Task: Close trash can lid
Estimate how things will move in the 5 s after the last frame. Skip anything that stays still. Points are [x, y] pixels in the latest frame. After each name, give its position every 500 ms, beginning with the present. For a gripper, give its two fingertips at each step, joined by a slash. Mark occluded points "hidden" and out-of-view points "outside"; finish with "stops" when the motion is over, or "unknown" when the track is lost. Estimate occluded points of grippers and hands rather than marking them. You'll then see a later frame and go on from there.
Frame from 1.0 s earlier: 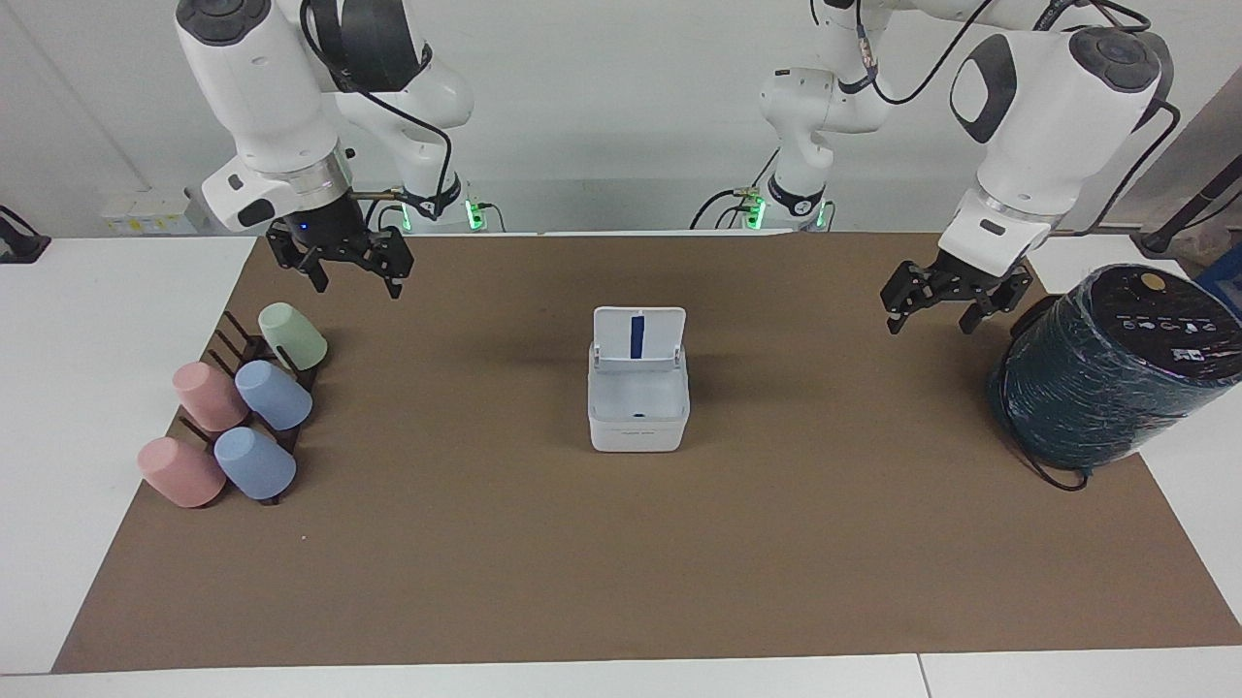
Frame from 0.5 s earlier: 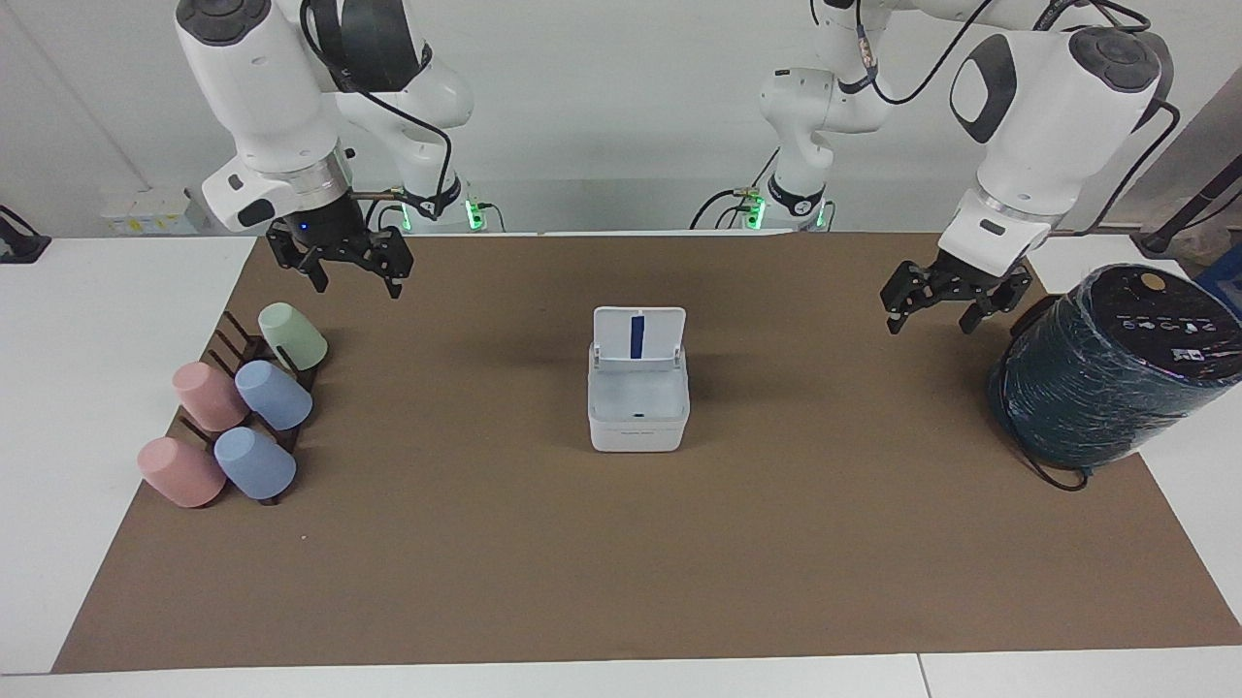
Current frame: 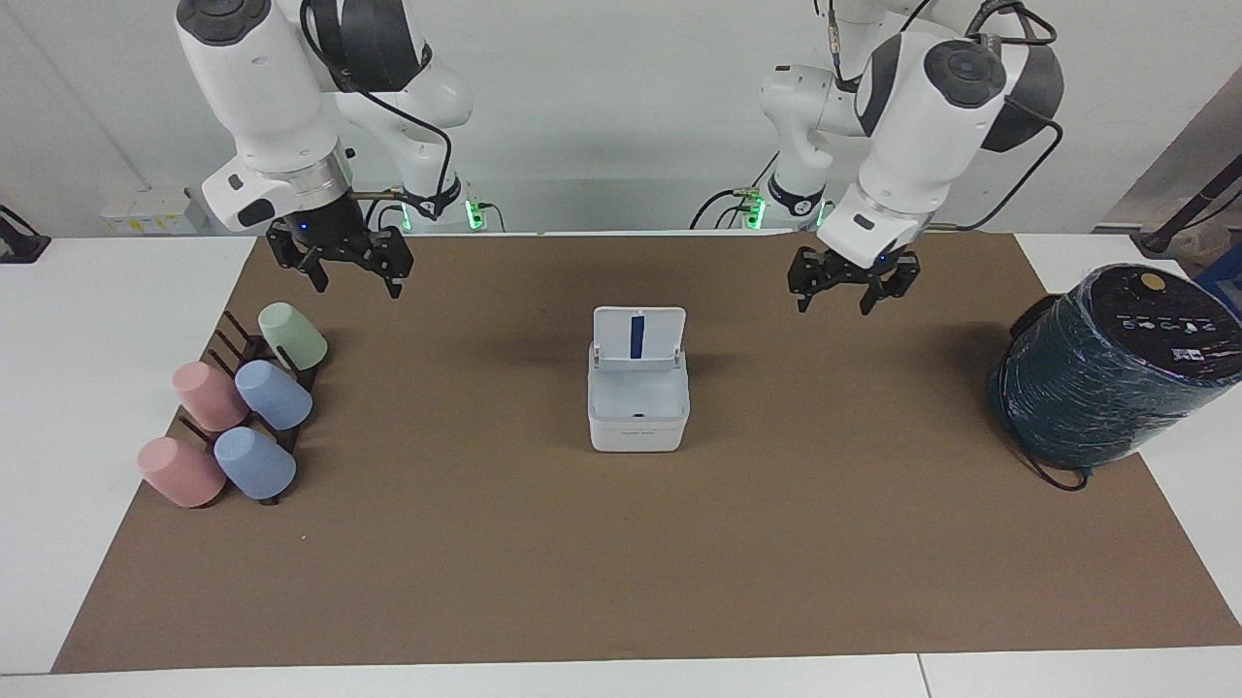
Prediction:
white trash can lid: [639, 335] [639, 335] [639, 335] [639, 336] [639, 347] [639, 361] [639, 366] [639, 374] stops
right gripper: [801, 310]/[864, 312] [710, 283]/[734, 283] [660, 291]/[669, 292] [649, 309]/[659, 311] [645, 337]/[654, 339] [641, 369]/[649, 371] [640, 378]/[648, 380] [640, 390]/[647, 392] [668, 391]/[674, 393] [761, 365]/[769, 367] [872, 328]/[885, 328]

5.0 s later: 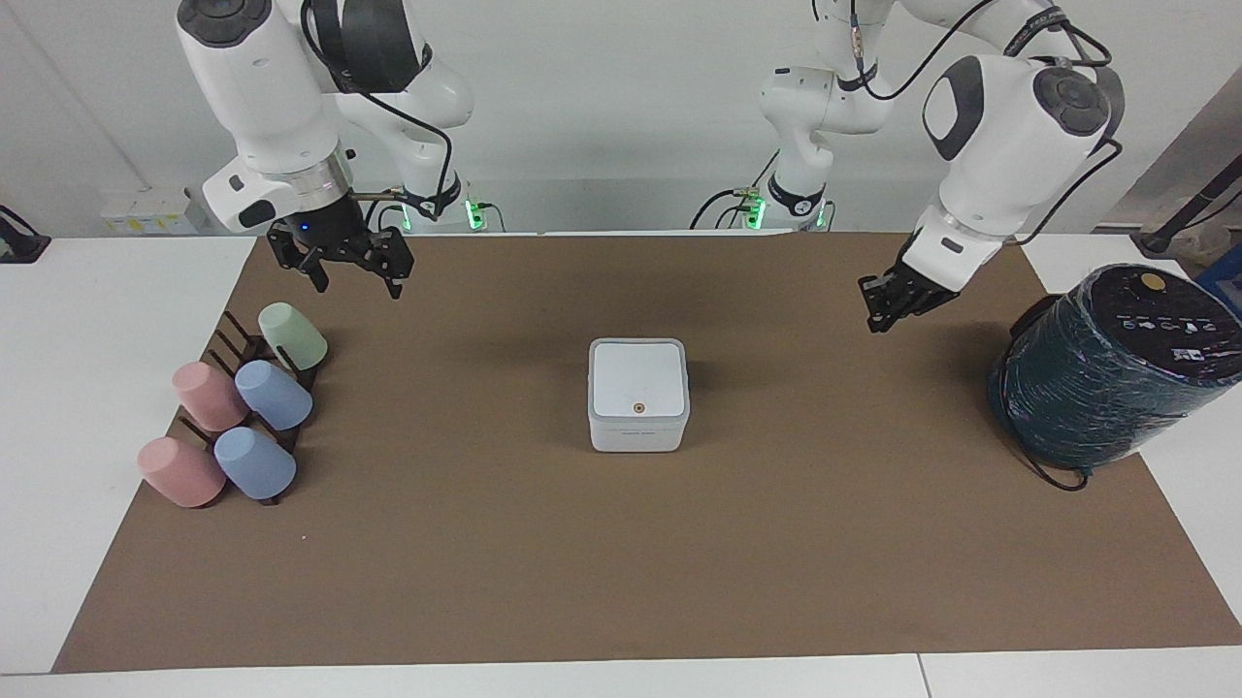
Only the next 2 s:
right gripper: [871, 330]/[881, 330] [873, 310]/[926, 306] [879, 308]/[949, 304] [885, 305]/[955, 301] [907, 304]/[976, 299]

